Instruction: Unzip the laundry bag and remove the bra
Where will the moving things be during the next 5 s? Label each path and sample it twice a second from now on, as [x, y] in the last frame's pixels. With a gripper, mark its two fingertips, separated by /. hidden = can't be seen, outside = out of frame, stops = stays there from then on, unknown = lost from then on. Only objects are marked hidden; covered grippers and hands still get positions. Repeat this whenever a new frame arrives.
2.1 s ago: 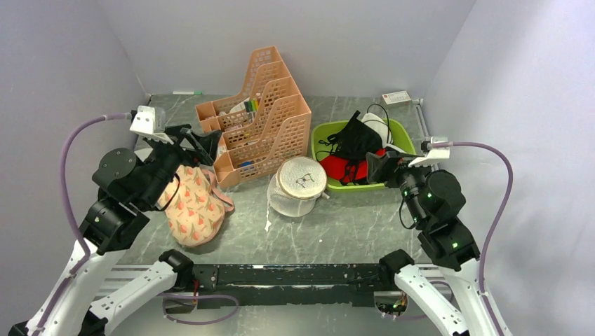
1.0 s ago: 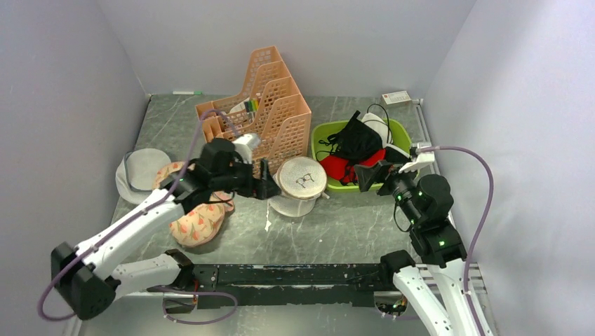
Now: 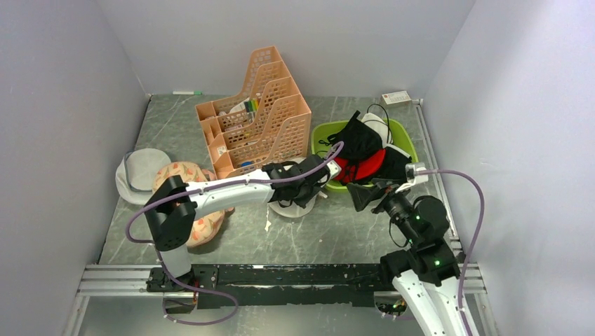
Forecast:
robot's left gripper: [303, 195]/[306, 199] [298, 192]/[298, 192] [299, 193]/[299, 193] [298, 192]/[298, 192] [298, 191]/[298, 191] [298, 191]/[298, 191] [298, 191]/[298, 191] [298, 191]/[298, 191] [298, 189]/[298, 189] [292, 183]/[301, 193] [296, 186]/[304, 196]
robot's right gripper: [349, 183]/[372, 178] [326, 182]/[342, 178] [311, 186]/[314, 183] [310, 186]/[313, 181] [308, 187]/[313, 180] [304, 184]/[307, 179] [303, 183]/[306, 179] [304, 184]/[306, 182] [318, 174]/[320, 173] [317, 183]/[317, 183] [309, 190]/[310, 189]

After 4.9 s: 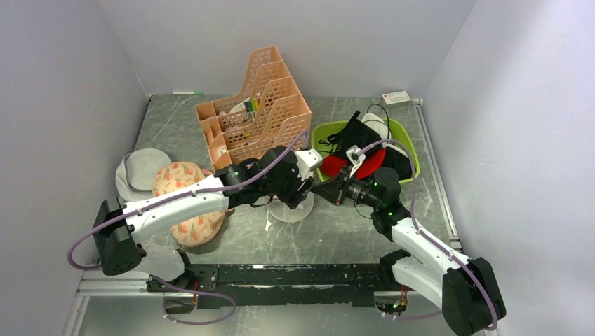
round white mesh laundry bag: [293, 193] [294, 194] [297, 195] [293, 193] [292, 195] [294, 200] [293, 200] [291, 202] [295, 205] [289, 209] [290, 210]
maroon bra: hidden hidden [300, 193] [296, 192] [293, 195] [298, 201] [294, 200] [289, 201] [299, 211] [292, 213] [294, 214]
robot's left gripper: [294, 183]/[306, 198] [300, 192]/[300, 192] [300, 188]/[300, 188] [289, 183]/[300, 195] [293, 188]/[296, 190] [297, 185]/[297, 185] [291, 180]/[301, 193] [296, 187]/[298, 190] [297, 185]/[297, 185] [291, 185]/[300, 197] [295, 190]/[295, 190]
robot's right gripper: [311, 188]/[311, 188] [310, 190]/[310, 189] [330, 179]/[331, 179] [314, 190]/[315, 189] [306, 191]/[306, 191] [326, 181]/[327, 181] [315, 187]/[316, 187] [307, 191]/[307, 190] [322, 184]/[322, 184] [305, 192]/[305, 191] [304, 190]/[305, 190]

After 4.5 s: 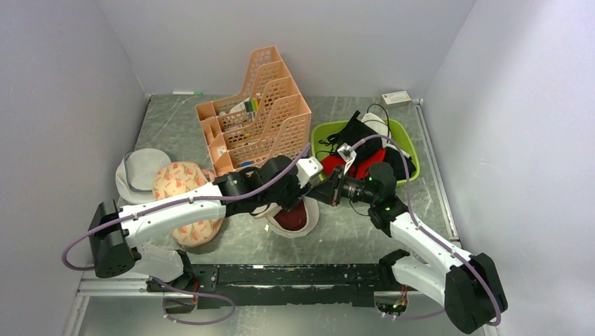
maroon bra: [292, 213] [294, 214] [295, 214] [296, 214] [295, 213] [296, 208] [293, 217] [289, 226] [290, 224] [291, 220] [300, 213]
robot's left gripper: [291, 185]/[300, 197] [295, 190]/[295, 190] [290, 190]/[290, 190] [294, 199]/[294, 199] [290, 188]/[290, 188] [281, 164]/[281, 164] [267, 177]/[267, 177] [261, 179]/[261, 179] stops
robot's right gripper: [305, 192]/[305, 191] [304, 190]/[305, 190] [305, 187]/[305, 186] [292, 187]/[292, 187] [289, 184]/[290, 183] [310, 181]/[323, 176] [291, 209]/[303, 199] [283, 227]/[295, 214] [285, 225]/[298, 209] [289, 228]/[297, 221] [298, 198]/[309, 192]

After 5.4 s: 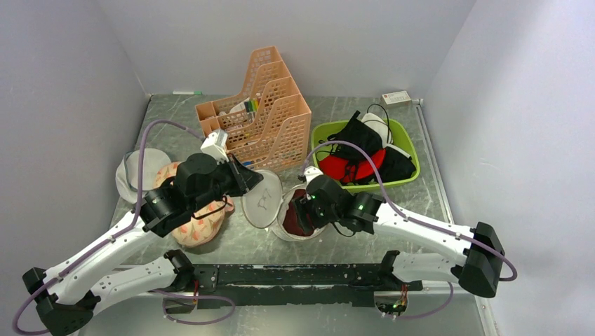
maroon bra: [301, 213] [303, 217] [304, 220] [303, 217] [303, 220] [302, 220] [299, 217] [298, 210] [327, 172] [355, 134] [352, 137]
robot's left gripper: [262, 176]/[262, 176] [264, 179]/[264, 179] [264, 182]/[264, 182] [267, 185]/[267, 185] [274, 189]/[274, 189] [275, 191]/[275, 191] [272, 189]/[272, 189] [266, 187]/[266, 187] [257, 186]/[257, 186] [252, 188]/[252, 188] [252, 187]/[252, 187]
robot's right gripper: [298, 223]/[314, 213] [304, 222]/[313, 218] [293, 206]/[294, 205] [304, 216]/[308, 215] [311, 226]/[320, 225] [310, 220]/[317, 219] [300, 215]/[300, 215] [290, 167]/[291, 167] [337, 95]/[338, 95] [359, 45]/[361, 45] [377, 70]/[378, 70]

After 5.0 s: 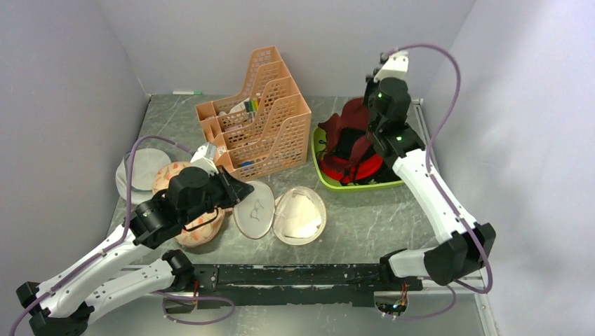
maroon bra: [351, 137] [354, 146] [357, 147] stops
robot's right gripper: [376, 80]/[377, 80] [381, 131]/[382, 132] [372, 145]/[394, 150] [330, 155]/[347, 151] [289, 224]/[299, 216] [304, 220]/[312, 216] [308, 212]/[322, 206] [303, 209]/[316, 204] [291, 212]/[297, 210] [289, 210]/[296, 207] [295, 213]/[307, 207]

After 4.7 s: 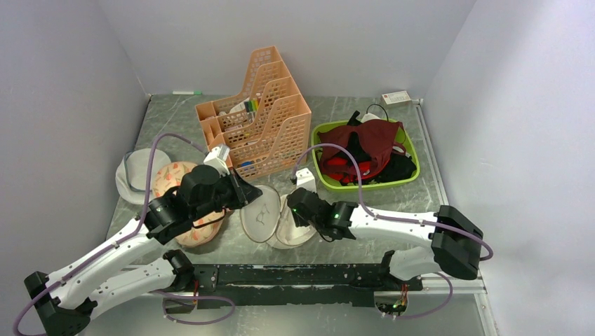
round white mesh laundry bag: [282, 216] [282, 216] [282, 216] [282, 216] [279, 217] [274, 214] [266, 205] [278, 221] [277, 218] stops
white bra: [297, 223] [297, 223] [297, 223] [297, 223] [293, 221] [285, 213] [271, 202] [256, 227] [279, 183] [305, 139] [333, 142]
robot's left gripper: [261, 191]/[261, 191] [261, 191]/[261, 191] [262, 192]/[262, 192] [261, 192]/[261, 192] [260, 192]/[260, 192] [260, 192]/[260, 192] [252, 190]/[252, 190] [255, 190]/[255, 190] [255, 191]/[255, 191] [240, 182]/[240, 182] [247, 182]/[247, 182]
robot's right gripper: [295, 212]/[305, 208] [294, 208]/[308, 202] [298, 211]/[307, 207] [294, 211]/[303, 207] [289, 211]/[290, 210] [277, 190]/[277, 189] [273, 200]/[274, 200] [258, 209]/[258, 208] [273, 182]/[273, 182] [318, 112]/[319, 112] [361, 119]/[362, 119]

